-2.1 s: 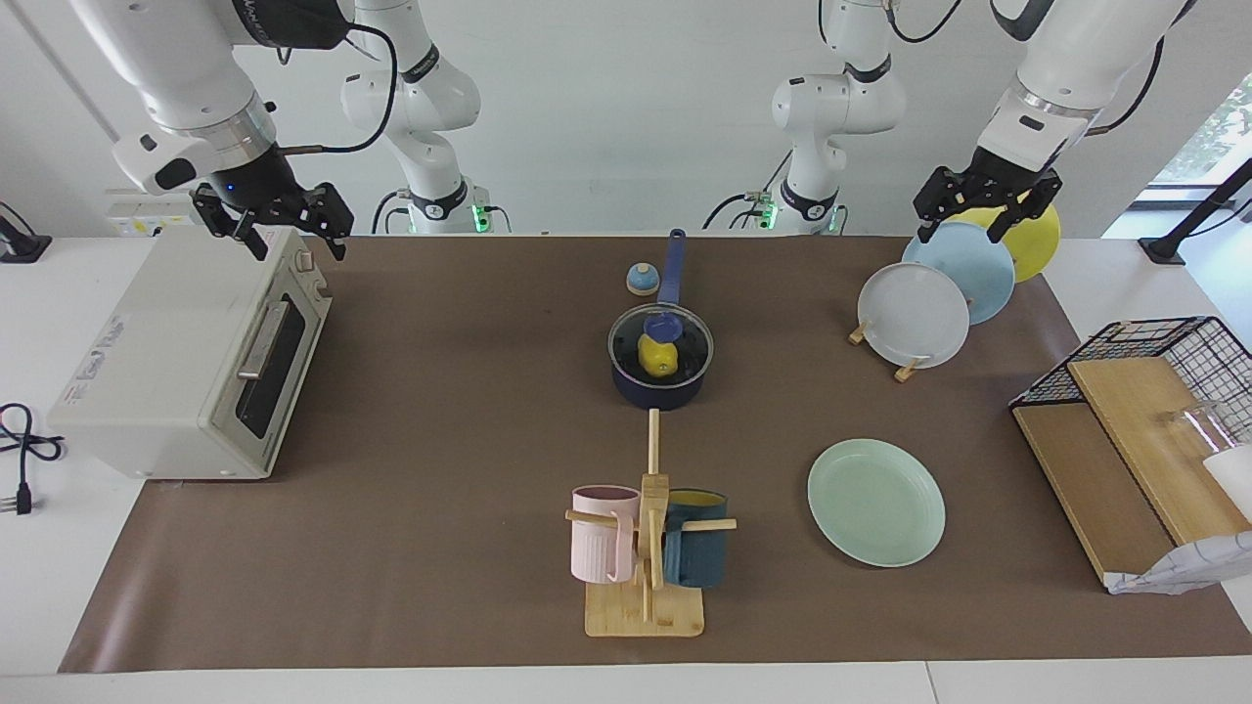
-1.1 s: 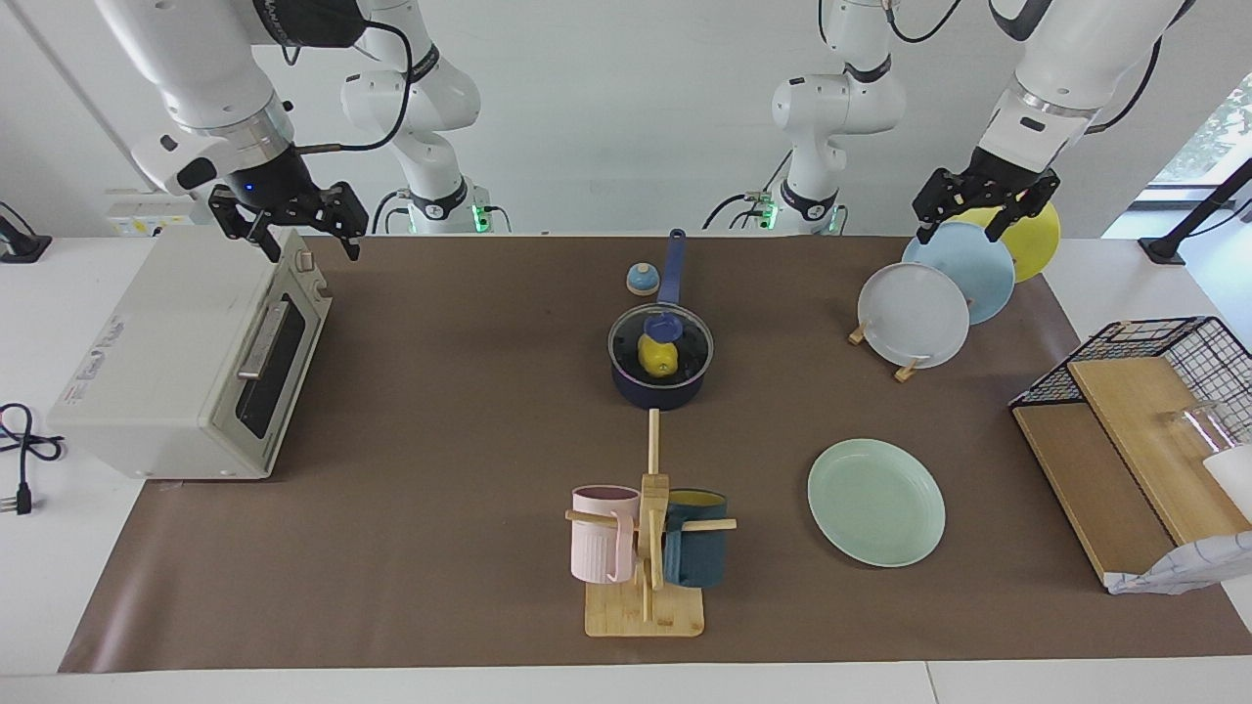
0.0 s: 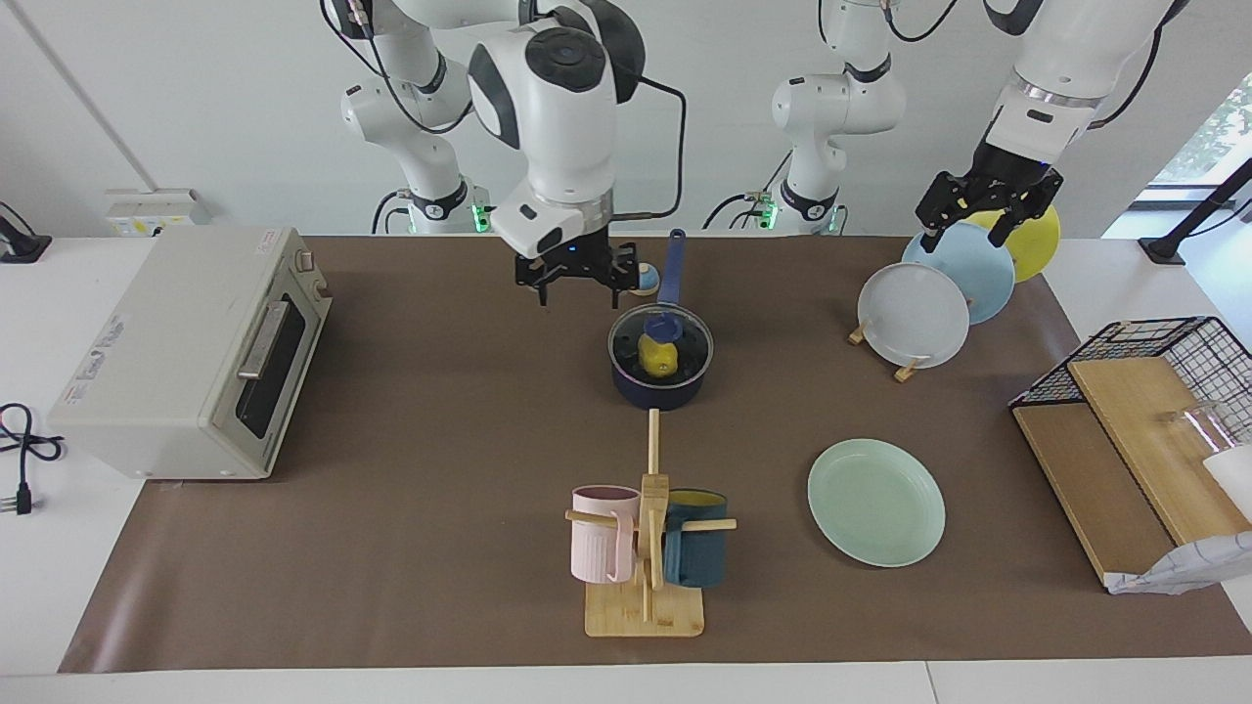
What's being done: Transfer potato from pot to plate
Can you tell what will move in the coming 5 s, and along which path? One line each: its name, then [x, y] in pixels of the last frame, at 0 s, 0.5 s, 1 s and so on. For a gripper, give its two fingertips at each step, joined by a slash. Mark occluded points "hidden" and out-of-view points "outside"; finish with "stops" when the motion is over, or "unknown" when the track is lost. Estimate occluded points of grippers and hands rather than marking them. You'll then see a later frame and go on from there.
glass lid with blue knob: [661, 346] [661, 346] [661, 346] [661, 346] [661, 346] [659, 345] [634, 345] [558, 362] [455, 396] [412, 401] [414, 394]
robot's left gripper: [932, 247]/[994, 241] [932, 247]/[994, 241] [922, 249]/[984, 243] [893, 244]/[955, 240] [872, 242]/[934, 240] [865, 240]/[926, 239] [861, 240]/[923, 240] [774, 257]/[832, 251] [665, 328]/[713, 312] [649, 350]/[692, 330] [640, 360]/[679, 336]
robot's right gripper: [564, 303]/[628, 307] [637, 323]/[697, 324] [641, 331]/[697, 331] [633, 327]/[688, 326] [636, 331]/[685, 330] [642, 333]/[679, 332] [625, 324]/[665, 323] [492, 364]/[536, 359] [387, 398]/[430, 391] [388, 389]/[427, 383] [391, 386]/[429, 380]

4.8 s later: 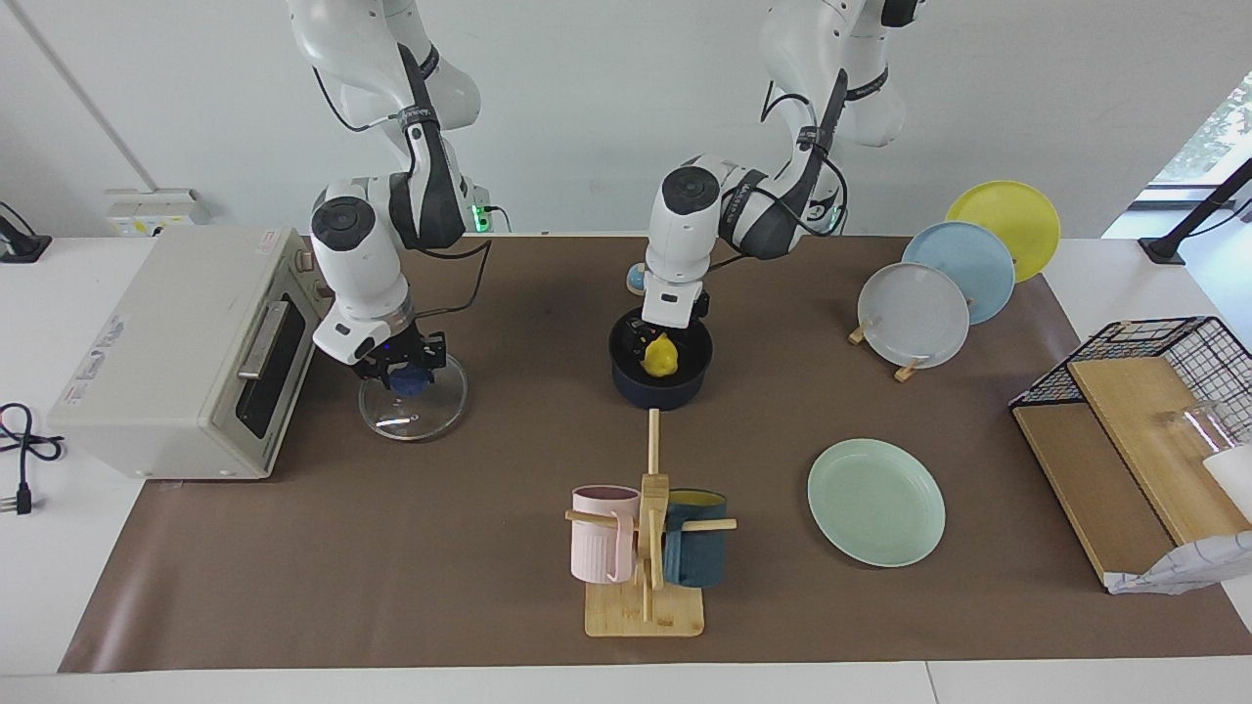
yellow potato: [657, 354] [659, 356] [659, 358] [661, 358] [677, 332] [778, 331] [864, 431] [887, 487] [878, 499] stops
robot's left gripper: [641, 356]/[683, 333] [639, 362]/[678, 337] [638, 364]/[673, 340] [643, 364]/[669, 347] [656, 338]/[688, 322] [815, 349]/[852, 337] [886, 450]/[923, 442] [865, 491]/[901, 484] [858, 490]/[895, 485] [859, 489]/[912, 482] [919, 405]/[978, 396]
robot's right gripper: [390, 386]/[429, 380] [392, 384]/[430, 379] [373, 379]/[431, 372] [344, 343]/[409, 336] [320, 296]/[391, 290] [295, 258]/[370, 254] [270, 235]/[346, 234] [270, 231]/[347, 232] [264, 231]/[341, 232] [271, 232]/[347, 232] [278, 240]/[352, 240]

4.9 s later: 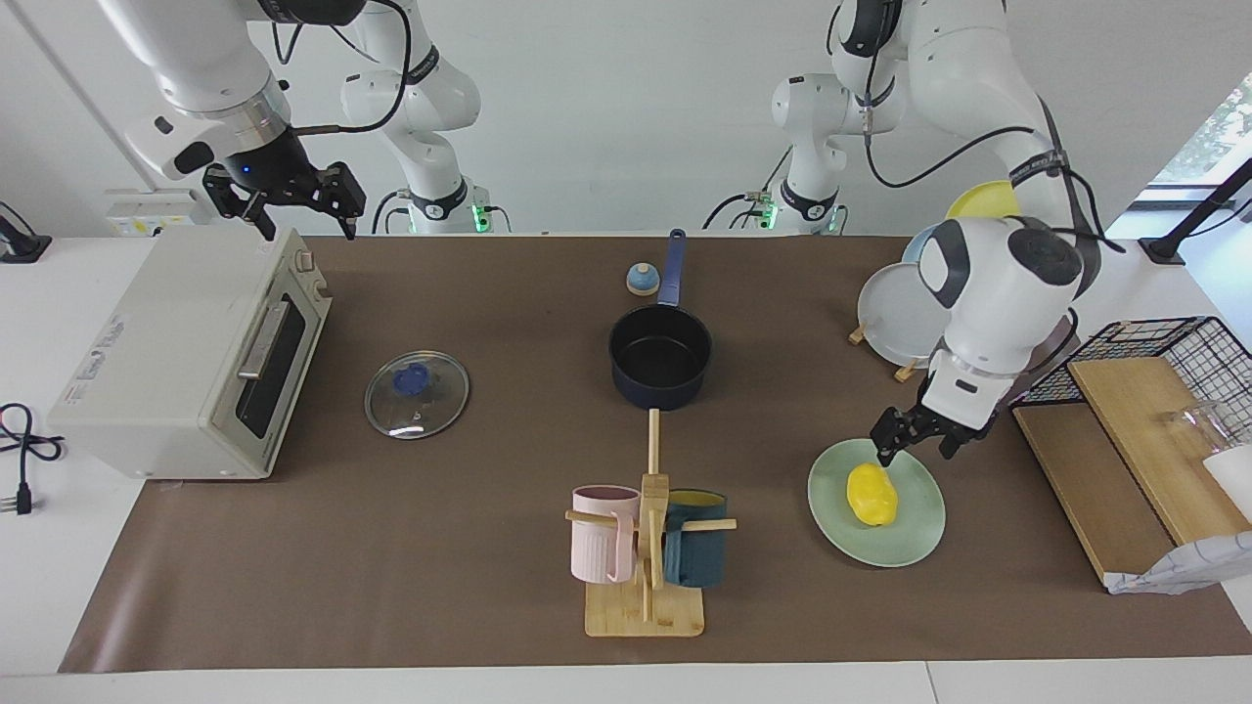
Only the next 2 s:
robot's left gripper: [905, 429]/[963, 420] [940, 284]/[1002, 276] [919, 267]/[982, 264] [924, 255]/[988, 254] [923, 252]/[988, 251]

